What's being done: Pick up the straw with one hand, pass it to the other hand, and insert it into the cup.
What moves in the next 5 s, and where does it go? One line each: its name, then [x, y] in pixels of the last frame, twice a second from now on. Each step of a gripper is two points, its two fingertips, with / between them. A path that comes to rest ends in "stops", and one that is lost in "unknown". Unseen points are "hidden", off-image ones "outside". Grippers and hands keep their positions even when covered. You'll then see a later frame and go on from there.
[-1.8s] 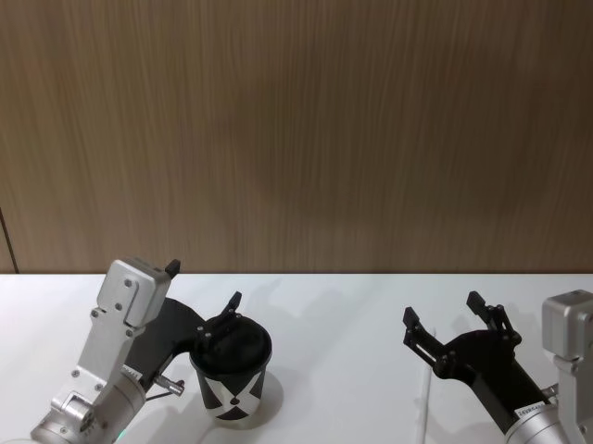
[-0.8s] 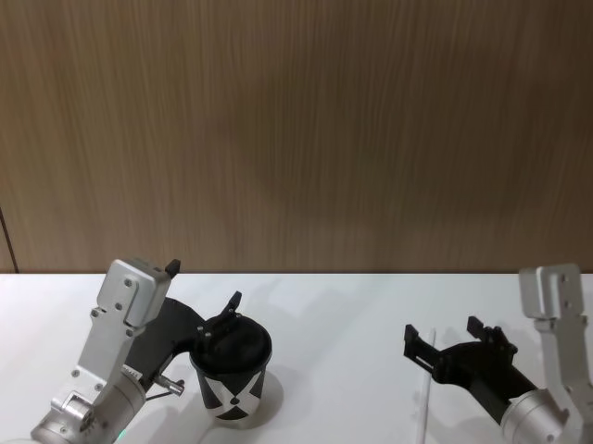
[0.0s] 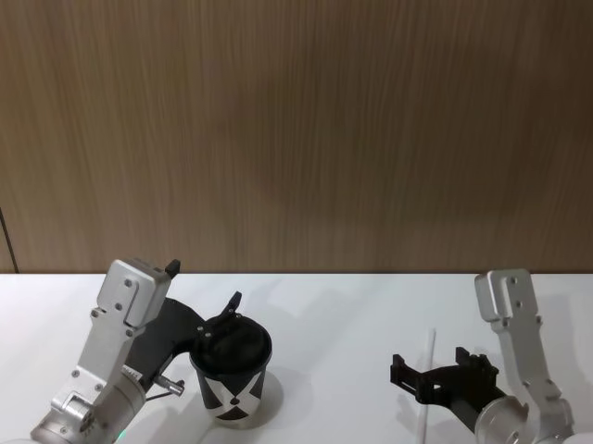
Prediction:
white straw: [426, 395] [426, 395] [426, 395] [426, 395] [426, 395] [427, 395] [430, 394] [426, 391] [424, 370] [425, 326] [410, 270]
robot's right gripper: [398, 359]/[459, 351] [403, 374]/[464, 366] [406, 384]/[467, 376] [409, 394]/[469, 386] [411, 405]/[471, 396] [412, 411]/[467, 402] [421, 411]/[450, 406] [431, 410]/[436, 409] [437, 400]/[438, 399] [439, 356]/[441, 355] [428, 305]/[430, 305]

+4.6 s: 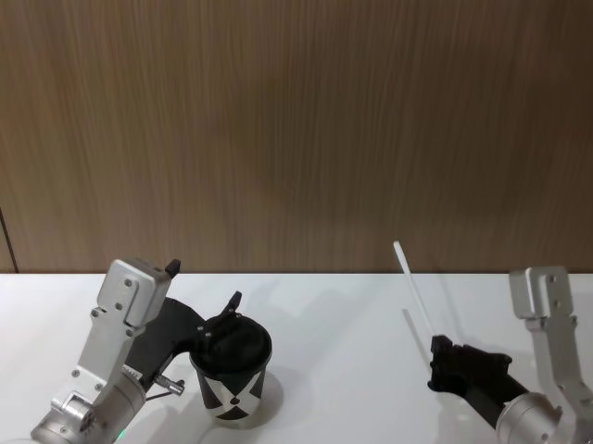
white straw: [423, 310] [405, 256] [369, 225] [315, 222] [296, 226] [298, 221] stops
robot's left gripper: [177, 262]/[236, 294] [177, 262]/[236, 294] [177, 262]/[236, 294] [177, 262]/[236, 294] [177, 262]/[236, 294] [178, 260]/[238, 291] [186, 245]/[246, 275] [190, 233]/[248, 261] [206, 232]/[258, 261] [232, 232]/[278, 261] [247, 226]/[287, 246]
robot's right gripper: [438, 341]/[440, 340] [423, 295]/[425, 294] [392, 268]/[394, 267] [348, 272]/[349, 270] [330, 275]/[332, 274] [330, 269]/[332, 268] stops

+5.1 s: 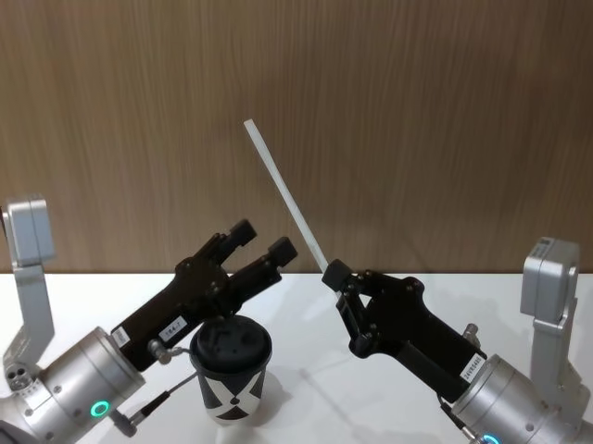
white straw: [299, 219] [299, 219] [299, 219] [299, 219] [299, 219] [297, 219] [296, 218] [291, 219] [265, 224] [235, 235] [214, 242]
robot's left gripper: [249, 223]/[289, 241] [269, 210]/[304, 221] [284, 203]/[317, 211] [295, 199]/[325, 205] [301, 196]/[318, 199] [301, 199]/[304, 199] [301, 197]/[303, 197] [298, 197]/[299, 197] [269, 201]/[271, 202] [238, 213]/[240, 214] [218, 220]/[220, 221]
robot's right gripper: [331, 267]/[332, 266] [331, 267]/[332, 266] [331, 267]/[332, 266] [331, 267]/[332, 266] [331, 267]/[332, 266] [331, 267]/[332, 266] [327, 268]/[333, 263] [312, 274]/[340, 252] [302, 284]/[351, 245] stops

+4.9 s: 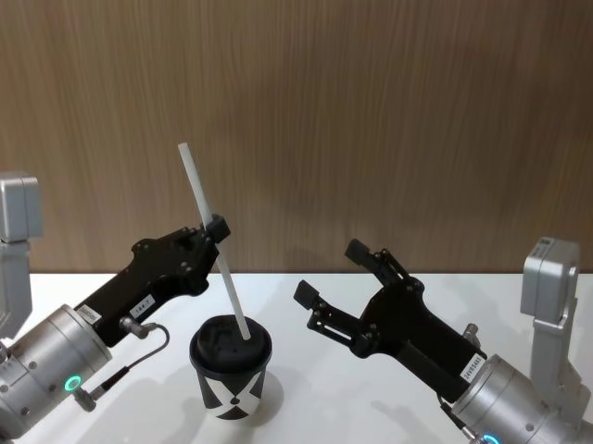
white straw: [215, 241] [210, 243] [218, 248] [224, 248] [235, 269] [247, 296] [256, 313] stops
robot's left gripper: [220, 219]/[222, 220] [215, 222]/[217, 223] [221, 226]/[223, 226] [227, 225]/[229, 226] [236, 228]/[238, 228] [242, 236]/[244, 237] [245, 241]/[261, 249] [231, 244]/[271, 265] [218, 248]/[267, 277] [214, 252]/[265, 283] [213, 252]/[264, 285]

